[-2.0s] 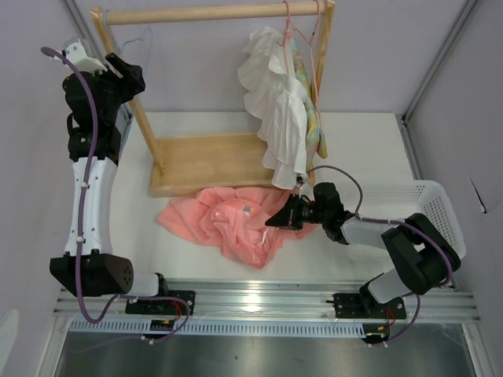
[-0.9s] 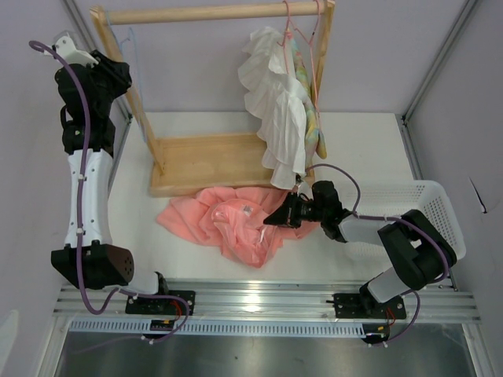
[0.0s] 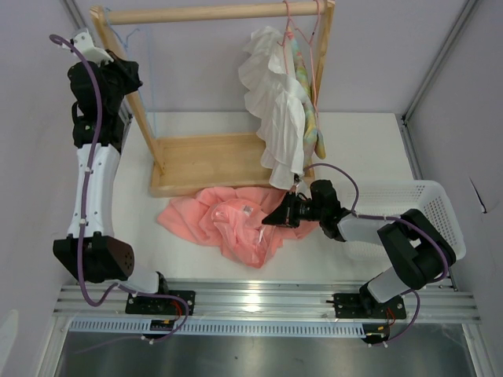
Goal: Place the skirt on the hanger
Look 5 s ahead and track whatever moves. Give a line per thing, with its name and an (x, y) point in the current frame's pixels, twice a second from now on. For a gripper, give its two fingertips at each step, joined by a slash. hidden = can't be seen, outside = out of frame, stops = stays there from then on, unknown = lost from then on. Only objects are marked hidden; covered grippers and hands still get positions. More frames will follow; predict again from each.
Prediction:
pink skirt: (236, 222) (237, 221) (240, 220) (243, 219) (246, 217) (252, 217) stops
light blue wire hanger: (138, 69) (146, 60) (170, 119) (194, 179) (212, 220) (221, 227) (228, 234) (227, 234) (226, 238) stops
robot's left gripper: (136, 63)/(136, 63) (143, 52)/(143, 52) (160, 94)/(160, 94) (191, 180)/(191, 180) (204, 219)/(204, 219) (213, 229)/(213, 229) (223, 229)/(223, 229) (228, 229)/(228, 229) (222, 235)/(222, 235) (223, 238)/(223, 238) (226, 232)/(226, 232)
robot's right gripper: (263, 222)/(263, 222) (262, 219)/(262, 219) (264, 220)/(264, 220) (275, 210)/(275, 210) (277, 205)/(277, 205) (286, 197)/(286, 197) (291, 199)/(291, 199) (285, 213)/(285, 213) (292, 211)/(292, 211) (292, 208)/(292, 208) (292, 205)/(292, 205)

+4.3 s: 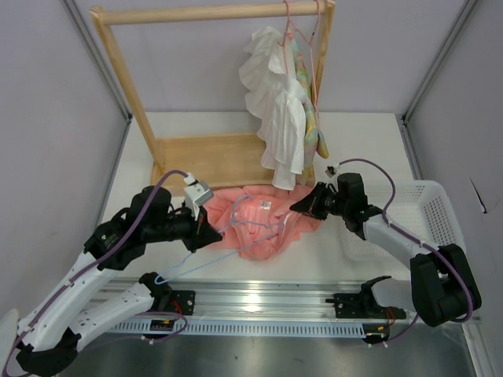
light blue wire hanger: (226, 241) (228, 239) (230, 237) (232, 235) (236, 237) stops
robot's left gripper: (222, 237)/(222, 237) (226, 235)/(226, 235) (227, 230)/(227, 230) (228, 230)/(228, 230) (231, 230)/(231, 230) stops
robot's right gripper: (292, 208)/(292, 208) (292, 206)/(292, 206) (292, 205)/(292, 205) (292, 205)/(292, 205) (289, 213)/(297, 218) (299, 215)/(315, 222) (297, 217)/(303, 219) (294, 232)/(299, 233) (293, 231)/(298, 232) (298, 232)/(298, 232) (301, 222)/(301, 222)

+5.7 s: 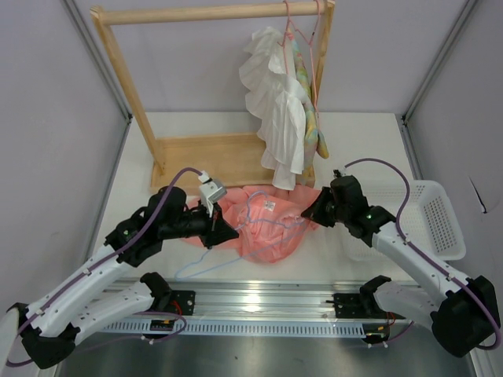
light blue wire hanger: (241, 237) (241, 236) (243, 233) (243, 232) (244, 232) (244, 230) (246, 229) (246, 228) (246, 228) (246, 227) (238, 226)
robot's left gripper: (238, 234)/(238, 234) (238, 232)/(238, 232) (239, 227)/(239, 227) (239, 229)/(239, 229) (239, 229)/(239, 229) (241, 227)/(241, 227) (242, 222)/(242, 222) (244, 221)/(244, 221) (240, 220)/(240, 220) (239, 222)/(239, 222) (231, 217)/(231, 217)
robot's right gripper: (303, 214)/(303, 214) (302, 212)/(302, 212) (302, 210)/(302, 210) (303, 210)/(303, 210) (302, 211)/(302, 211) (302, 206)/(302, 206) (303, 207)/(303, 207) (307, 207)/(307, 207) (310, 203)/(310, 203) (311, 202)/(311, 202) (307, 201)/(307, 201)

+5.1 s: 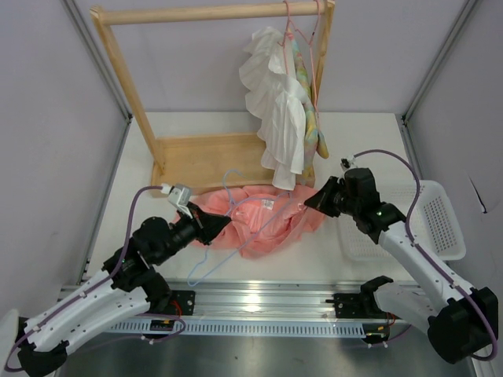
light blue wire hanger: (237, 225) (239, 230) (242, 234) (244, 235) (244, 232) (244, 230) (245, 232) (246, 232) (248, 230) (250, 229) (252, 228)
robot's left gripper: (230, 217)/(230, 217) (232, 222)/(232, 222) (236, 227)/(236, 227) (236, 224)/(236, 224) (235, 220)/(235, 220) (236, 221)/(236, 221) (236, 222)/(236, 222) (238, 222)/(238, 222) (240, 221)/(240, 221) (245, 218)/(245, 218) (244, 219)/(244, 219)

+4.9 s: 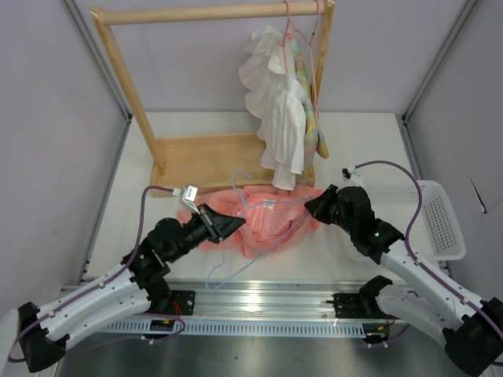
light blue wire hanger: (252, 228) (253, 228) (255, 232) (258, 237) stops
robot's left gripper: (244, 219)/(244, 219) (243, 219)/(243, 219) (246, 223)/(246, 223) (247, 229)/(247, 229) stops
robot's right gripper: (306, 204)/(306, 204) (313, 201)/(315, 202) (315, 199)/(319, 201) (315, 207)/(320, 209) (310, 214)/(318, 217) (311, 217)/(318, 219) (310, 215)/(317, 215) (309, 215)/(315, 215) (307, 215)/(314, 215) (305, 215)/(311, 215) (308, 213)/(308, 213)

